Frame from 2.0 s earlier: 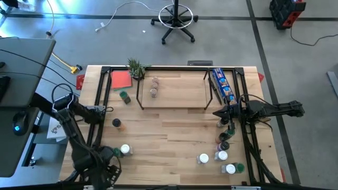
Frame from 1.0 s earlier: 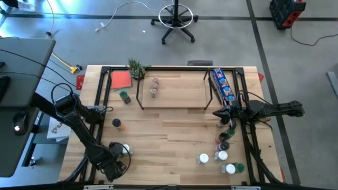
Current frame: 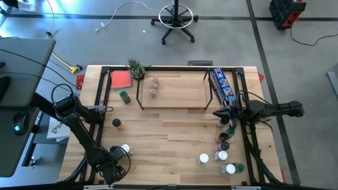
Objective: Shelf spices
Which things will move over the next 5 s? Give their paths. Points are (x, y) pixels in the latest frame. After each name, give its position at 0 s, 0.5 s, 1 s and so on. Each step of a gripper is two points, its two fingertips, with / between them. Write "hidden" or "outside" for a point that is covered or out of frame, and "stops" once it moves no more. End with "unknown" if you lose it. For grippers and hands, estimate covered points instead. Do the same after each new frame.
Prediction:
robot's left gripper: (109, 164)/(117, 171) (110, 166)/(115, 171) (112, 176)/(116, 181) (143, 164)/(147, 169) (160, 105)/(165, 108) (150, 99)/(152, 104) (150, 98)/(152, 103) (150, 96)/(153, 102) (148, 95)/(151, 102) (147, 93)/(150, 100) (166, 84)/(170, 89)

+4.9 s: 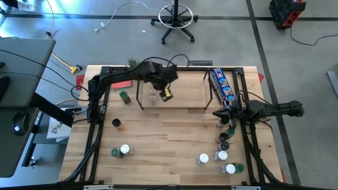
robot's left gripper: (162, 85)/(166, 92) (165, 81)/(167, 84) (162, 76)/(164, 79) (157, 75)/(159, 78) (158, 74)/(160, 77) (161, 87)/(162, 91) (162, 86)/(163, 89) (174, 80)/(176, 83) (164, 72)/(167, 75) (134, 95)/(137, 97) (132, 75)/(135, 78)
robot's right gripper: (212, 113)/(212, 113) (212, 113)/(212, 113) (212, 113)/(212, 113) (212, 113)/(212, 113) (212, 113)/(212, 113) (212, 113)/(212, 113) (212, 113)/(212, 113) (212, 113)/(212, 113) (213, 112)/(213, 112) (224, 95)/(224, 95) (222, 99)/(222, 99)

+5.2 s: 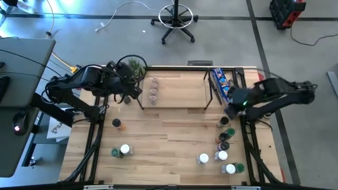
black-capped beige spice jar: (222, 122) (222, 122) hidden hidden hidden hidden (202, 118) (187, 106) (176, 96) hidden hidden
robot's left gripper: (133, 73)/(136, 77) (136, 81)/(139, 85) (139, 81)/(142, 85) (139, 83)/(142, 87) (140, 86)/(142, 90) (140, 87)/(142, 91) (140, 84)/(142, 88) (140, 86)/(142, 90) stops
robot's right gripper: (224, 112)/(226, 111) (222, 123)/(229, 116) (222, 124)/(229, 118) (221, 125)/(227, 120) (221, 123)/(226, 119) (218, 123)/(223, 119) (204, 120)/(209, 115) (186, 100)/(191, 95) (181, 95)/(186, 90) (177, 90)/(181, 86) (171, 88)/(175, 83)

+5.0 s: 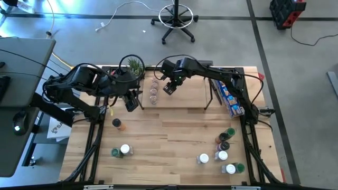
robot's left gripper: (140, 87)/(142, 91) (140, 87)/(142, 91) (140, 86)/(142, 91) (140, 86)/(142, 91) (140, 86)/(142, 90) (140, 85)/(142, 89) (135, 86)/(138, 90) (118, 84)/(121, 86) (131, 97)/(133, 100) (137, 104)/(139, 107) (140, 103)/(142, 105)
robot's right gripper: (171, 88)/(175, 83) (166, 87)/(171, 82) (165, 86)/(170, 80) (164, 84)/(169, 78) (162, 90)/(163, 88) (164, 82)/(165, 82) (167, 83)/(167, 83) (177, 83)/(177, 82) (190, 106)/(190, 106) (215, 142)/(215, 138) (237, 146)/(238, 138)

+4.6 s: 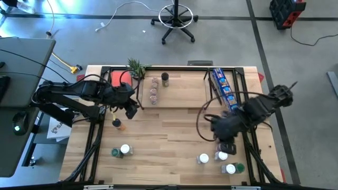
black-capped brown spice jar: (221, 138) (221, 138) (221, 138) hidden hidden hidden hidden (187, 111) (174, 102) (166, 96) (167, 95)
robot's left gripper: (137, 103)/(139, 106) (140, 103)/(142, 106) (140, 102)/(142, 105) (141, 99)/(144, 102) (143, 104)/(145, 107) stops
robot's right gripper: (221, 143)/(221, 138) (236, 147)/(237, 138) (234, 170)/(231, 159) (221, 149)/(225, 141) (221, 138)/(227, 131) (219, 141)/(225, 134) (220, 140)/(224, 135) (195, 118)/(200, 115) (171, 99)/(176, 96) (167, 96)/(172, 92) (162, 91)/(168, 87)

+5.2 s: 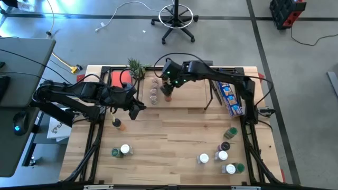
black-capped brown spice jar: (167, 94) hidden hidden hidden hidden (163, 87) stops
black-capped orange spice jar: (119, 125) (119, 125) (119, 125) (119, 125) (119, 125) (119, 125) (119, 125) (119, 125) hidden hidden (128, 127)
robot's left gripper: (144, 105)/(146, 107) (144, 105)/(146, 107) (144, 105)/(146, 107) (144, 105)/(146, 107) (143, 107)/(144, 109) (130, 111)/(133, 114) (119, 126)/(121, 129) (105, 124)/(113, 128) (110, 123)/(119, 127) (114, 120)/(121, 125) (125, 121)/(128, 126)
robot's right gripper: (165, 89)/(171, 84) (169, 104)/(172, 101) (165, 95)/(165, 95) (165, 92)/(166, 91) (165, 90)/(166, 89) (163, 83)/(164, 82) (176, 69)/(177, 68) (178, 69)/(178, 68) (177, 70)/(178, 69) (177, 70)/(178, 69) (178, 64)/(179, 64)

